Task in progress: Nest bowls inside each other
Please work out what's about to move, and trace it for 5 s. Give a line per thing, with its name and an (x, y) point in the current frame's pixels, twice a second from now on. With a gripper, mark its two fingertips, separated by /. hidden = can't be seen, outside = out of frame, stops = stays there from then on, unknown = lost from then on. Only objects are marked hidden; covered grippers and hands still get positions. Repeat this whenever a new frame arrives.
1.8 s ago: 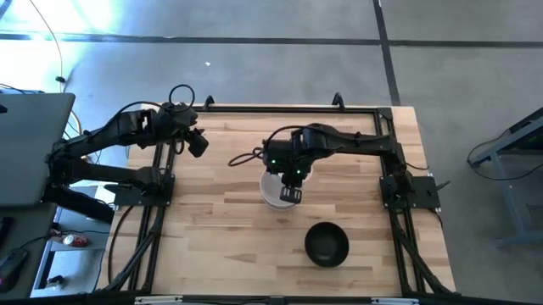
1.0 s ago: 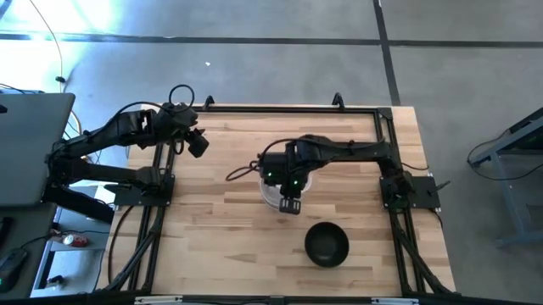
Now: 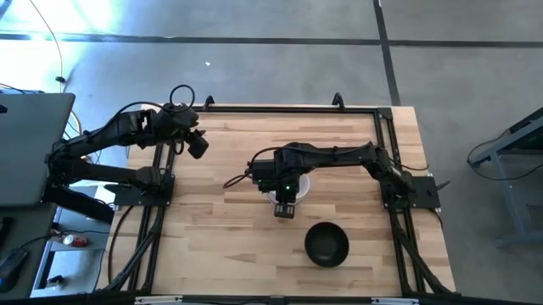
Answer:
robot's left gripper: (199, 124)/(205, 131) (200, 126)/(206, 133) (200, 126)/(206, 134) (201, 128)/(207, 135) (201, 128)/(207, 135) (201, 128)/(207, 135) (201, 128)/(207, 135) (201, 128)/(207, 135) (201, 129)/(207, 136) (202, 131)/(208, 138) (214, 134)/(218, 142)
robot's right gripper: (285, 202)/(285, 202) (283, 197)/(283, 197) (288, 201)/(288, 201) (284, 207)/(285, 200) (282, 203)/(284, 194) (284, 201)/(284, 200) (284, 202)/(284, 202) (284, 203)/(284, 203) (282, 203)/(282, 202) (286, 200)/(287, 193) (299, 189)/(301, 181)

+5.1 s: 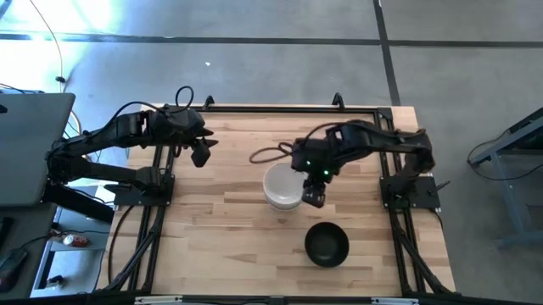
black bowl: (327, 245) (327, 245) (327, 245) (327, 245) (327, 245) (327, 245) (326, 245) (327, 246) (334, 250) (339, 249) (340, 226)
robot's right gripper: (305, 192)/(307, 184) (332, 212)/(335, 205) (343, 226)/(346, 219) (344, 230)/(347, 223) (344, 238)/(347, 231) (343, 237)/(346, 231) (343, 239)/(346, 232) (341, 239)/(343, 236) (344, 238)/(344, 238) (347, 237)/(347, 237) (348, 212)/(348, 212)

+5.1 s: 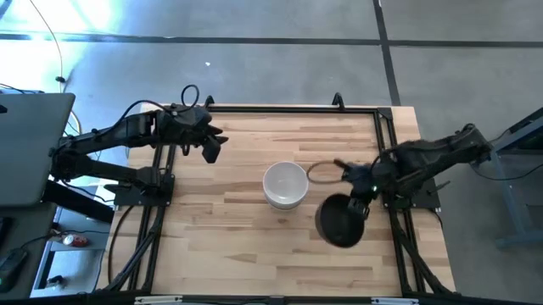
black bowl: (340, 221) (337, 193) (325, 176) (315, 169) (308, 165) (303, 169) (292, 164) (288, 167) (287, 171) (286, 175) (288, 177)
robot's right gripper: (348, 204)/(348, 204) (346, 175)/(346, 175) (334, 157)/(334, 157) (323, 151)/(323, 151) (317, 151)/(317, 151) (312, 155)/(312, 155) (299, 148)/(299, 148) (298, 154)/(298, 154) (298, 157)/(298, 157) stops

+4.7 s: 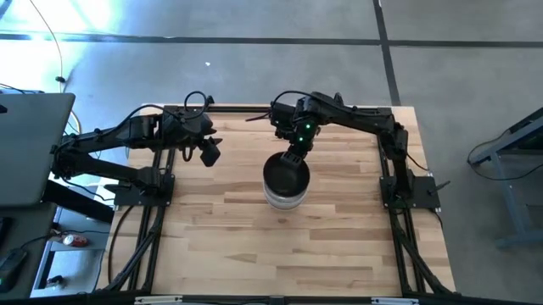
black bowl: (286, 175) (290, 179) (294, 183) stops
robot's left gripper: (217, 132)/(222, 139) (217, 132)/(222, 139) (217, 132)/(222, 139) (217, 132)/(223, 139) (219, 134)/(224, 142) (226, 131)/(230, 139) (225, 133)/(230, 141) (225, 133)/(230, 141) (225, 133)/(230, 141) (227, 134)/(231, 141) (240, 132)/(243, 142)
robot's right gripper: (296, 160)/(296, 160) (300, 164)/(300, 164) (303, 168)/(303, 168) (302, 171)/(304, 167) (300, 172)/(303, 167) (298, 164)/(301, 160) (301, 163)/(302, 161) (301, 162)/(301, 162) (301, 163)/(301, 163) (301, 160)/(301, 159) (296, 145)/(296, 145)

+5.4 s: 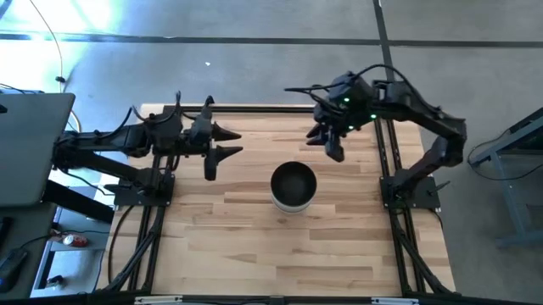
robot's left gripper: (242, 136)/(244, 147) (227, 138)/(228, 150) (228, 152)/(229, 162) (224, 153)/(226, 162) (221, 156)/(223, 165) (223, 163)/(224, 172) (217, 160)/(218, 169) (216, 163)/(218, 171) (217, 165)/(219, 173) stops
robot's right gripper: (307, 144)/(307, 138) (336, 150)/(336, 143) (341, 163)/(340, 156) (344, 164)/(343, 157) (344, 166)/(343, 159) (341, 171)/(340, 165) (350, 171)/(349, 165) (345, 174)/(344, 168) (344, 173)/(344, 167) (344, 171)/(344, 164) (345, 175)/(344, 168)

